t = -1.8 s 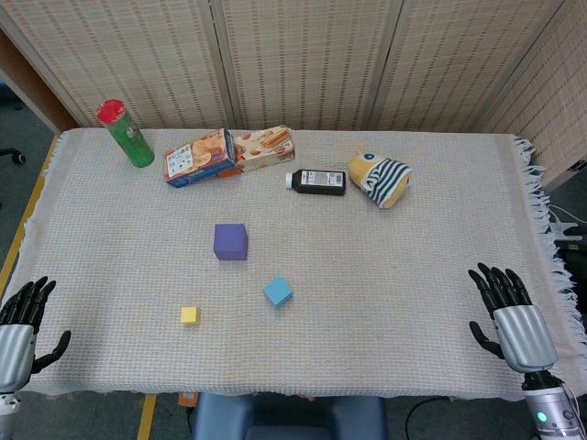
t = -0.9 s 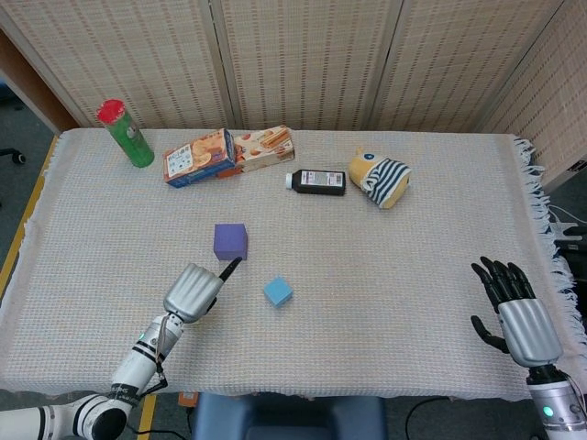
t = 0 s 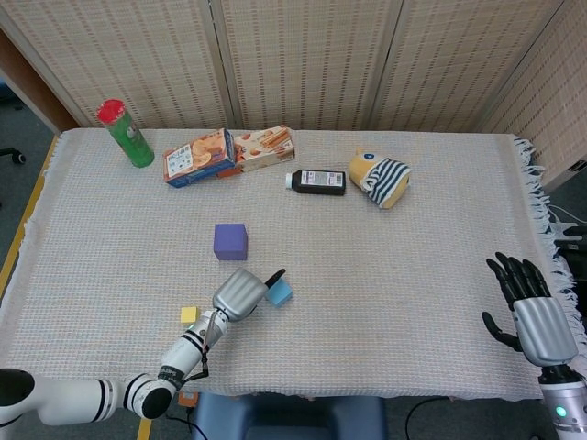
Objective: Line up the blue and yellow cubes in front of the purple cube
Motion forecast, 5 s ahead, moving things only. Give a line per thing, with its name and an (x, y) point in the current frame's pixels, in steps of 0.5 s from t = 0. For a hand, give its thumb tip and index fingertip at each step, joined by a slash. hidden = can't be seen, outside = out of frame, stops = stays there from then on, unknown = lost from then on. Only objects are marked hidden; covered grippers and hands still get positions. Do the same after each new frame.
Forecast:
light blue cube: (278, 291) (279, 291) (274, 293) (234, 279) (229, 278) (232, 279) (230, 278) (230, 277) stops
left robot hand: (258, 304)/(284, 269) (265, 304)/(288, 279) (264, 301)/(283, 279) (226, 288)/(239, 263) (222, 287)/(233, 262) (224, 288)/(235, 262) (222, 287)/(236, 257) (218, 294)/(234, 261) (213, 307)/(226, 282) (214, 314)/(228, 290) (218, 315)/(235, 286)

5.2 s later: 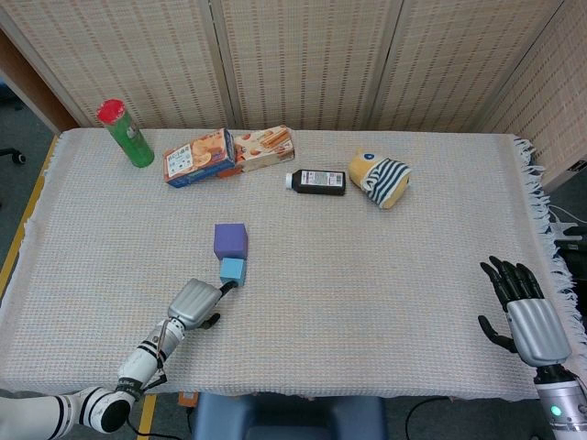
small yellow cube: hidden (190, 315) (190, 315) hidden (190, 315) (190, 315) (190, 314) (189, 314) (187, 312) (190, 307) (222, 300)
left robot hand: (219, 314)/(237, 284) (217, 309)/(234, 278) (217, 308)/(233, 278) (210, 316)/(226, 284) (190, 328)/(205, 298) (192, 326)/(200, 304) (194, 323)/(199, 307) (192, 324)/(203, 295) (186, 322)/(193, 300) (188, 317)/(194, 297) (219, 308)/(226, 289)
right robot hand: (480, 316)/(481, 263) (480, 315)/(480, 262) (479, 316)/(479, 263) (477, 318)/(477, 265) (474, 321)/(472, 268) stops

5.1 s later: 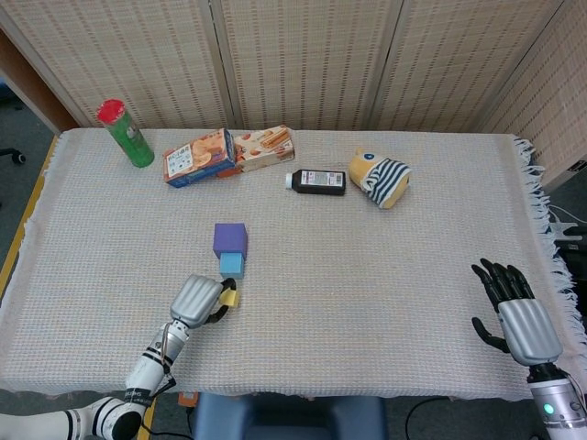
small yellow cube: (229, 298) (234, 293) (233, 291) (231, 291) (230, 292) (230, 292) (230, 292) (230, 292) (230, 292) (230, 289) (230, 285)
left robot hand: (227, 306)/(234, 288) (232, 301)/(239, 283) (231, 299)/(238, 281) (229, 299)/(236, 281) (227, 299)/(234, 282) (227, 300)/(234, 282) (227, 301)/(236, 279) (228, 307)/(237, 284) (226, 321)/(238, 296) (223, 327)/(236, 300) (221, 324)/(234, 296)

